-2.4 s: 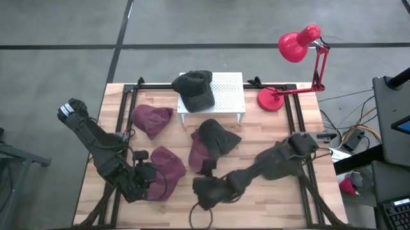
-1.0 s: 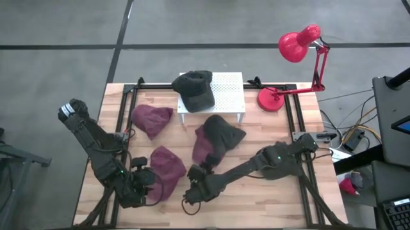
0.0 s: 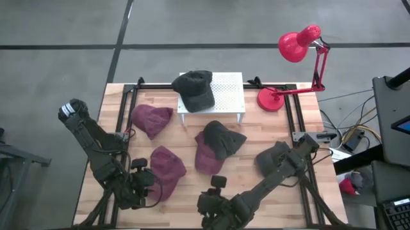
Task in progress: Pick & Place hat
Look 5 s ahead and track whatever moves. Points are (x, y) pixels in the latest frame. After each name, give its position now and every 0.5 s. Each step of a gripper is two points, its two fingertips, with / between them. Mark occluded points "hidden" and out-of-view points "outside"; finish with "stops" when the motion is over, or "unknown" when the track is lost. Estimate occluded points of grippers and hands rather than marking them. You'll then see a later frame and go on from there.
maroon baseball cap: (210, 152) (210, 152) (210, 152) (210, 152) (210, 150) (209, 147) (204, 152) (196, 161) (195, 151) (186, 153) (173, 146)
black baseball cap: (224, 139) (224, 139) (224, 139) (224, 139) (224, 138) (225, 136) (222, 140) (218, 146) stops
robot's left gripper: (154, 183)/(154, 191) (154, 183)/(154, 191) (154, 183)/(154, 191) (154, 183)/(154, 191) (155, 183)/(154, 191) (156, 183)/(156, 191) (156, 184)/(156, 192) (157, 184)/(157, 192) (158, 184)/(159, 192) (167, 177)/(168, 186) (169, 176)/(170, 184)
robot's right gripper: (201, 196)/(202, 192) (199, 195)/(201, 185) (202, 182)/(205, 173) (206, 178)/(208, 170) (204, 175)/(206, 167) (203, 166)/(205, 160) (202, 165)/(202, 164) (195, 175)/(195, 175) (204, 167)/(205, 167) (215, 148)/(215, 148) (196, 142)/(196, 142)

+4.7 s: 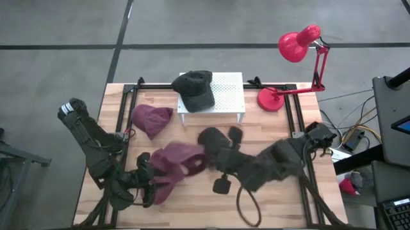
maroon baseball cap: (179, 162) (169, 136) (170, 133) (183, 140) (199, 145) (216, 150) (221, 150) (217, 146) (221, 131) (227, 123) (220, 132)
robot's left gripper: (168, 175)/(169, 183) (171, 180)/(172, 189) (172, 183)/(172, 192) (173, 182)/(172, 192) (159, 139)/(161, 146) (170, 121)/(176, 129) (189, 108)/(197, 114) (194, 84)/(203, 90) (170, 83)/(180, 89) (184, 103)/(193, 109) (195, 100)/(204, 105)
robot's right gripper: (203, 155)/(203, 154) (196, 128)/(196, 128) (201, 132)/(201, 132) (250, 133)/(250, 133) (266, 141)/(266, 141) (263, 145)/(263, 145) (258, 149)/(258, 149) (253, 152)/(253, 152) (257, 132)/(257, 132) (265, 130)/(265, 129) (256, 149)/(256, 148)

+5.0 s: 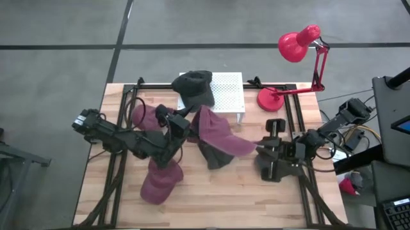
maroon baseball cap: (220, 132) (213, 150) (210, 145) (213, 145) (218, 147) (217, 142) (217, 140) (218, 138) (217, 125) (217, 112) (216, 110)
robot's left gripper: (195, 100)/(204, 105) (193, 86)/(202, 91) (194, 88)/(203, 93) (181, 94)/(190, 99) (182, 106)/(192, 111) (179, 108)/(188, 113) (169, 100)/(178, 105) (162, 94)/(171, 99) (174, 116)/(179, 122) (198, 135)/(199, 139) (203, 137)/(201, 139)
robot's right gripper: (256, 149)/(256, 148) (245, 176)/(245, 176) (242, 165)/(242, 164) (247, 157)/(247, 157) (256, 150)/(256, 150) (257, 149)/(257, 149) (257, 149)/(257, 149) (257, 148)/(257, 148) (250, 133)/(250, 133) (240, 135)/(240, 135) (235, 134)/(236, 134)

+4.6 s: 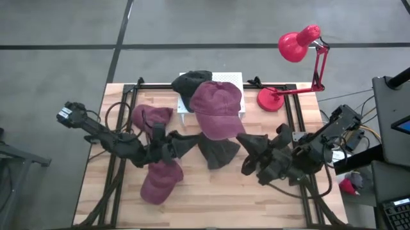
maroon baseball cap: (217, 110) (216, 110) (215, 111) (213, 111) (207, 109) (200, 112) (190, 142) (190, 171) (201, 171) (203, 165) (203, 164)
robot's left gripper: (200, 137)/(199, 140) (203, 135)/(200, 137) (201, 128)/(198, 130) (202, 122)/(200, 124) (203, 125)/(203, 126) (199, 130)/(198, 131) (177, 166)/(177, 166) (169, 191)/(169, 191) (185, 184)/(185, 184) (187, 168)/(187, 169) (182, 164)/(182, 165)
robot's right gripper: (238, 136)/(238, 136) (235, 135)/(236, 135) (233, 138)/(233, 138) (231, 140)/(231, 140) (230, 141)/(230, 141) (227, 145)/(229, 142) (226, 145)/(230, 139) (224, 100)/(224, 99) (212, 106)/(212, 106) (195, 133)/(195, 133) (199, 135)/(199, 135)

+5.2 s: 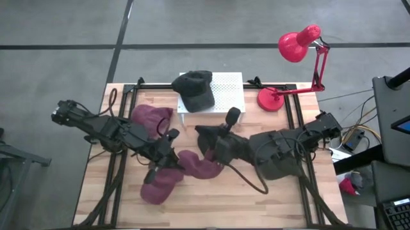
maroon baseball cap: (203, 163) (202, 167) (202, 171) (201, 174) (201, 173) (201, 173) (201, 170) (202, 167) (211, 167) (215, 158) (216, 141)
robot's left gripper: (186, 168)/(186, 168) (182, 177)/(181, 177) (176, 185)/(175, 186) (175, 185)/(174, 185) (174, 185)/(174, 185) (175, 183)/(175, 184) (176, 182)/(176, 183) (179, 176)/(179, 178) (177, 179)/(173, 187) (164, 186)/(160, 194) (158, 189)/(155, 198)
robot's right gripper: (196, 128)/(196, 128) (202, 114)/(205, 107) (223, 117)/(224, 109) (226, 164)/(223, 157) (229, 178)/(223, 169) (221, 181)/(215, 170) (218, 180)/(215, 173) (217, 178)/(217, 177) (219, 177)/(219, 176) (222, 166)/(222, 165) (223, 143)/(223, 142)

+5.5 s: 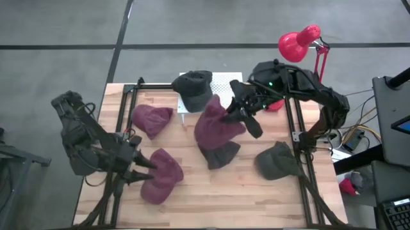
maroon baseball cap: (217, 125) (224, 116) (231, 108) (232, 105) (231, 102) (230, 99) (229, 95) (228, 91) (228, 88) (227, 85) (227, 83)
robot's left gripper: (158, 167)/(155, 176) (151, 145)/(150, 155) (150, 136)/(150, 145) (150, 134)/(150, 144) (149, 130)/(150, 140) stops
robot's right gripper: (220, 121)/(220, 120) (228, 106)/(228, 106) (228, 101)/(228, 100) (230, 97)/(229, 96) (229, 92)/(229, 92) (229, 84)/(229, 84) (228, 77)/(228, 76) (227, 77)/(226, 76) (226, 70)/(226, 70) (226, 66)/(226, 65) (227, 66)/(227, 65)

